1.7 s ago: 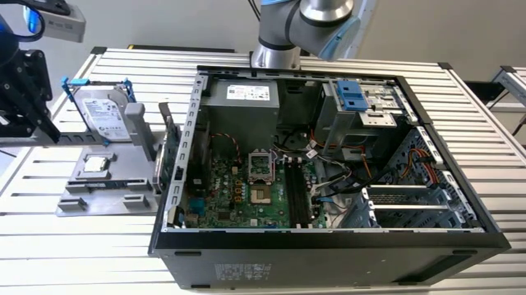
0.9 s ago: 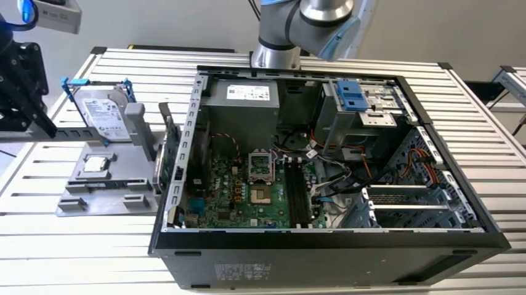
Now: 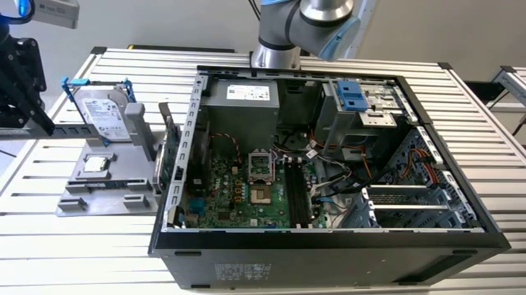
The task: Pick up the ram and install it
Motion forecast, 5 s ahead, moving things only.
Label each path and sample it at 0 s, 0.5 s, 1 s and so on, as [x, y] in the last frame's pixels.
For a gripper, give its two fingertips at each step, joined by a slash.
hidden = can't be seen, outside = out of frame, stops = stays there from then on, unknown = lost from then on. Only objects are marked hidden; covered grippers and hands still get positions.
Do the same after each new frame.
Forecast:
RAM stick: [41, 131] [43, 131] [46, 131] [51, 131] [57, 131] [60, 131] [64, 131] [67, 131] [71, 131] [74, 131] [79, 131]
gripper: [46, 131]/[46, 131] [46, 131]/[46, 131] [49, 131]/[49, 131] [53, 131]/[53, 131] [58, 131]/[58, 131] [62, 131]/[62, 131] [66, 131]/[66, 131] [70, 131]/[70, 131] [73, 131]/[73, 131] [78, 131]/[78, 131] [82, 130]/[82, 130]

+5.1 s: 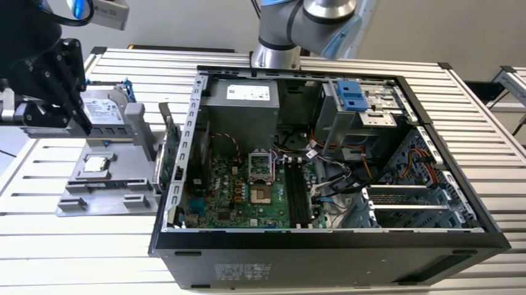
RAM stick: [80, 131] [85, 131] [90, 131] [96, 131] [102, 131] [107, 131] [112, 131] [118, 132] [123, 132] [128, 132] [132, 132]
gripper: [83, 130]/[83, 130] [88, 130]/[88, 130] [94, 130]/[94, 130] [100, 130]/[100, 130] [106, 130]/[106, 130] [111, 131]/[111, 131] [116, 131]/[116, 131] [121, 131]/[121, 131] [127, 131]/[127, 131] [132, 131]/[132, 131] [136, 131]/[136, 131]

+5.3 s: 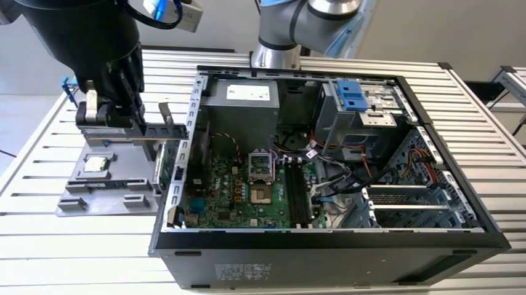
RAM stick: [135, 132] [140, 132] [144, 132] [149, 132] [154, 132] [160, 132] [167, 132] [174, 132] [180, 133] [187, 133] [192, 133]
gripper: [139, 131]/[139, 131] [144, 131]/[144, 131] [152, 131]/[152, 131] [154, 131]/[154, 131] [159, 131]/[159, 131] [166, 131]/[166, 131] [172, 131]/[172, 131] [179, 131]/[179, 131] [185, 132]/[185, 132] [191, 132]/[191, 132] [195, 132]/[195, 132]

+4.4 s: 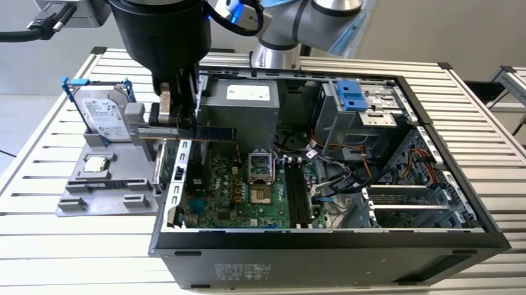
RAM stick: [186, 133] [191, 133] [195, 133] [201, 133] [207, 133] [211, 133] [216, 133] [221, 133] [225, 133] [231, 133] [235, 133]
gripper: [189, 132]/[189, 132] [194, 132]/[194, 132] [199, 132]/[199, 132] [205, 133]/[205, 133] [211, 133]/[211, 133] [215, 133]/[215, 133] [221, 133]/[221, 133] [227, 133]/[227, 133] [233, 133]/[233, 133] [237, 133]/[237, 133] [242, 133]/[242, 133]

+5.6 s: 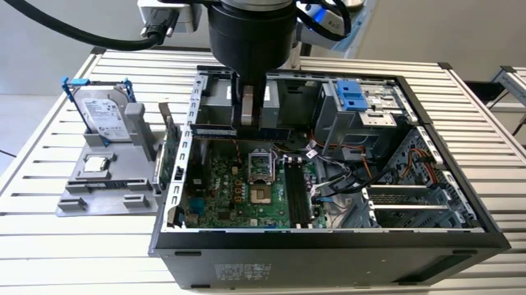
RAM stick: [241, 133] [246, 133] [250, 133] [253, 133] [258, 133] [263, 133] [268, 133] [270, 133] [272, 133] [276, 133] [278, 133]
gripper: [246, 133]/[246, 133] [251, 133]/[251, 133] [254, 133]/[254, 133] [258, 133]/[258, 133] [263, 133]/[263, 133] [269, 133]/[269, 133] [273, 133]/[273, 133] [276, 133]/[276, 133] [278, 133]/[278, 133] [281, 133]/[281, 133] [283, 134]/[283, 134]

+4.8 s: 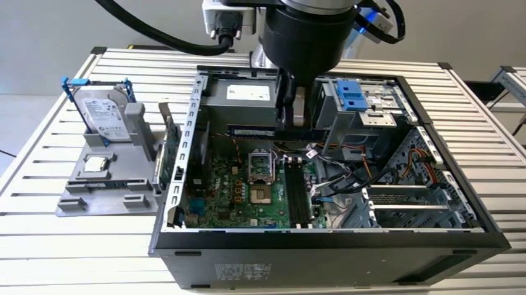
RAM stick: [277, 133] [280, 133] [284, 133] [288, 133] [294, 133] [300, 134] [306, 134] [312, 134] [317, 134] [323, 134] [326, 134]
gripper: [282, 133]/[282, 133] [285, 134]/[285, 134] [288, 134]/[288, 134] [292, 134]/[292, 134] [297, 134]/[297, 134] [304, 134]/[304, 134] [309, 134]/[309, 134] [314, 134]/[314, 134] [319, 134]/[319, 134] [325, 134]/[325, 134] [328, 134]/[328, 134]

